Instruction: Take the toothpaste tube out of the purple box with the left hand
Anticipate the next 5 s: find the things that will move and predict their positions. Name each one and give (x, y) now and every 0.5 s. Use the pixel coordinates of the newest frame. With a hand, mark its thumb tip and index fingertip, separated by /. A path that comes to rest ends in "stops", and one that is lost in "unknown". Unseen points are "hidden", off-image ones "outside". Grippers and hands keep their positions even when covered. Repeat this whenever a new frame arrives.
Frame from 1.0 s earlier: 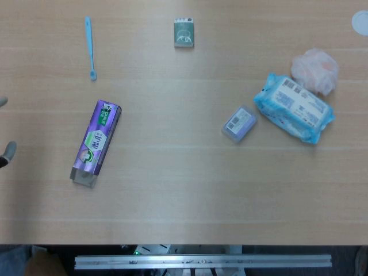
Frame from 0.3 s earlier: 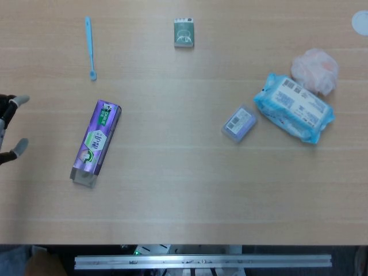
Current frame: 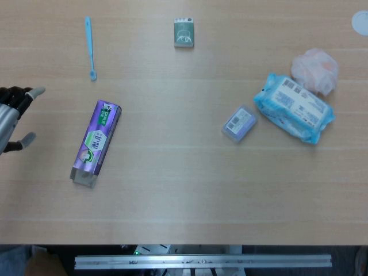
purple toothpaste box: (97, 142) (97, 142) (97, 142) (97, 142) (102, 140) (106, 126) (103, 119) (103, 119) (103, 119) (105, 119) (110, 119)
left robot hand: (33, 135)/(44, 89) (63, 144)/(93, 103) (78, 148)/(116, 118) (72, 151)/(110, 120) (90, 156)/(127, 128) (109, 142)/(140, 105) (79, 130)/(103, 85) (79, 135)/(99, 94) (77, 132)/(92, 102) (77, 129)/(90, 102) (82, 128)/(95, 103)

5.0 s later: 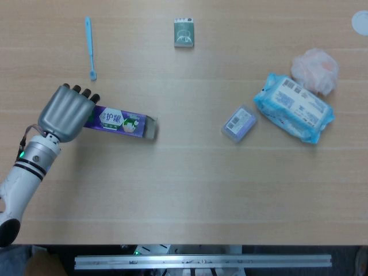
purple toothpaste box: (110, 119) (110, 118) (103, 112) (102, 111) (98, 104) (87, 95) (105, 117) (136, 133) (133, 139) (136, 143) (136, 143)
purple toothpaste tube with white cap: hidden hidden hidden (116, 115) (129, 112) (153, 104) stops
left robot hand: (82, 128)/(95, 103) (90, 126)/(103, 103) (95, 121)/(106, 99) (99, 119)/(110, 94) (93, 114)/(104, 87) (82, 108)/(90, 76) (88, 126)/(100, 100) (106, 144)/(120, 112) (100, 147)/(114, 111) (80, 139)/(91, 89) (29, 136)/(24, 82)

